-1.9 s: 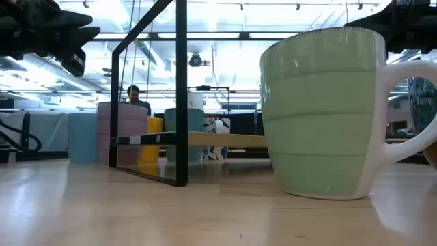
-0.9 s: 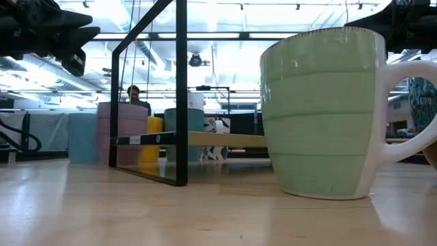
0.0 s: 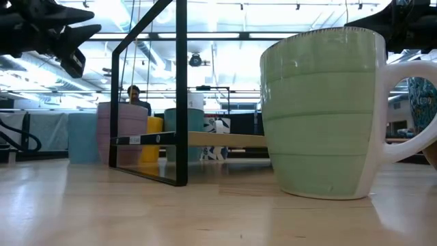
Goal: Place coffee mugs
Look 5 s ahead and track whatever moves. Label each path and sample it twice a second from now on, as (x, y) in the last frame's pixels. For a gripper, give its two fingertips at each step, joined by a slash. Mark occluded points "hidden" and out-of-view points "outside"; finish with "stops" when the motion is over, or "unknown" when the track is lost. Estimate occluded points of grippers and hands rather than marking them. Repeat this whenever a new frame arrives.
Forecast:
teal mug: (184, 135) (184, 135) (184, 135) (184, 135) (184, 135) (184, 135) (184, 135) (185, 135) (187, 131) (196, 112) (215, 89)
robot's left gripper: (101, 27)/(94, 17) outside (107, 22)/(105, 15) (124, 20)/(124, 15) (166, 44)/(168, 38) (183, 76)/(185, 72) (190, 105)/(189, 105) (187, 114)/(186, 115) (188, 114)/(188, 114) (192, 101)/(192, 101) (213, 57)/(213, 56)
robot's right gripper: (345, 24)/(341, 37) (345, 24)/(341, 36) (346, 12)/(342, 29) (346, 10)/(342, 28) (335, 18)/(331, 31) (323, 28)/(321, 38) (321, 37)/(318, 44) stops

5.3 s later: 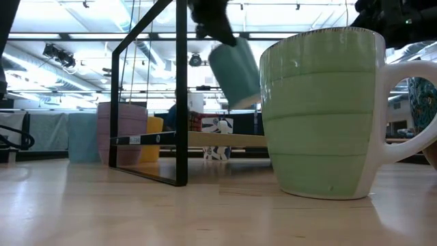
teal mug: (237, 73) (263, 101) (266, 110) (265, 112) (267, 112) (270, 112) stops
robot's left gripper: (235, 47)/(235, 46) (272, 67)/(273, 67) (268, 82)/(269, 82) (269, 86)/(269, 85) (269, 88)/(269, 88) (273, 86)/(275, 85) (274, 77)/(278, 75) (252, 73)/(254, 73) (246, 75)/(247, 75) (231, 86)/(231, 86) (212, 88)/(214, 89)
robot's right gripper: (318, 43)/(315, 50) (316, 52)/(314, 58) (320, 53)/(317, 58) (320, 52)/(317, 58) (320, 52)/(317, 58) (320, 52)/(317, 58) (321, 54)/(317, 60) (324, 62)/(320, 67) (335, 70)/(330, 76) (355, 63)/(346, 72) (328, 57)/(322, 64)

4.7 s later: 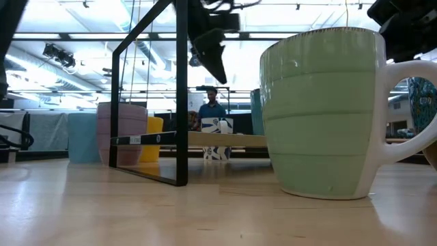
robot's left gripper: (223, 82)/(224, 83) (220, 84)/(220, 84) (222, 70)/(223, 70) (224, 60)/(226, 58) (228, 49)/(230, 46) (226, 53)/(228, 52) (219, 62)/(220, 61) (212, 56)/(213, 55) stops
robot's right gripper: (346, 56)/(338, 64) (321, 61)/(316, 69) (336, 46)/(327, 56) (363, 33)/(346, 47) (407, 46)/(376, 59) (432, 50)/(390, 65) outside/(415, 56) outside/(429, 66) outside/(425, 76) outside/(422, 108) outside/(428, 120)

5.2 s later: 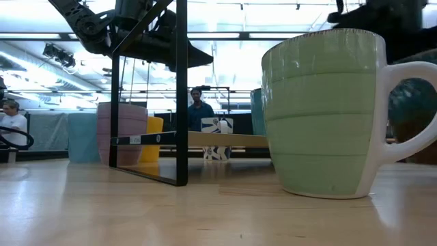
speckled blue and brown mug: (421, 108) (374, 72) hidden hidden hidden hidden hidden hidden hidden hidden hidden
robot's left gripper: (212, 60)/(213, 59) (212, 66)/(213, 65) (212, 68)/(213, 66) (212, 68)/(213, 66) (212, 67)/(213, 65) (212, 67)/(213, 66) (212, 67)/(213, 66) (214, 64)/(215, 62) (213, 65)/(214, 63) (213, 64)/(214, 63) (204, 52)/(206, 51)
robot's right gripper: (409, 111)/(401, 111) (339, 79)/(335, 80) (306, 89)/(303, 89) (302, 99)/(298, 99) (296, 104)/(290, 103) (298, 102)/(289, 101) (303, 91)/(293, 90) (311, 81)/(301, 81) (312, 65)/(303, 64) (316, 50)/(310, 50) (306, 30)/(304, 34)

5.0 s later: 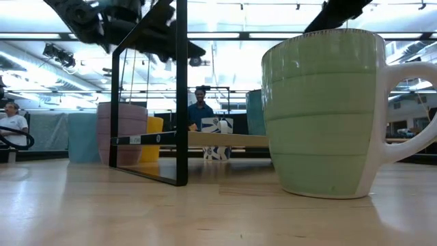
robot's left gripper: (204, 52)/(206, 51) (186, 59)/(188, 57) (179, 55)/(182, 53) (179, 55)/(182, 53) (179, 55)/(182, 53) (182, 52)/(184, 50) (177, 54)/(179, 52) (166, 72)/(171, 68) (155, 81)/(160, 78) (156, 105)/(160, 103) (151, 115)/(153, 115)
robot's right gripper: (306, 30)/(304, 34) (294, 16)/(294, 18) (300, 21)/(299, 23) (301, 28)/(299, 29) (304, 32)/(301, 34) (312, 26)/(305, 31) (313, 33)/(308, 34) (314, 35)/(309, 36) (312, 29)/(306, 29) stops

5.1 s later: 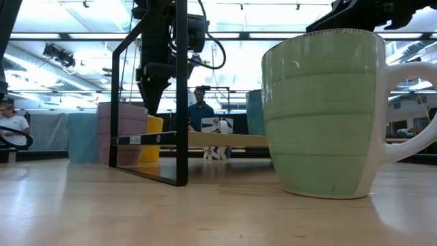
yellow mug: (145, 139) (145, 139) (145, 139) (145, 139) (141, 139) (146, 128) (172, 105) (208, 85) (222, 78) (234, 77) (247, 76)
robot's left gripper: (151, 115)/(153, 115) (142, 125)/(144, 127) (143, 128)/(145, 130) (137, 134)/(139, 136) (141, 135)/(141, 135) (149, 125)/(149, 125) (178, 97)/(179, 97) (217, 73)/(218, 72) (224, 69)/(224, 68) (216, 67)/(213, 67) (226, 77)/(222, 78)

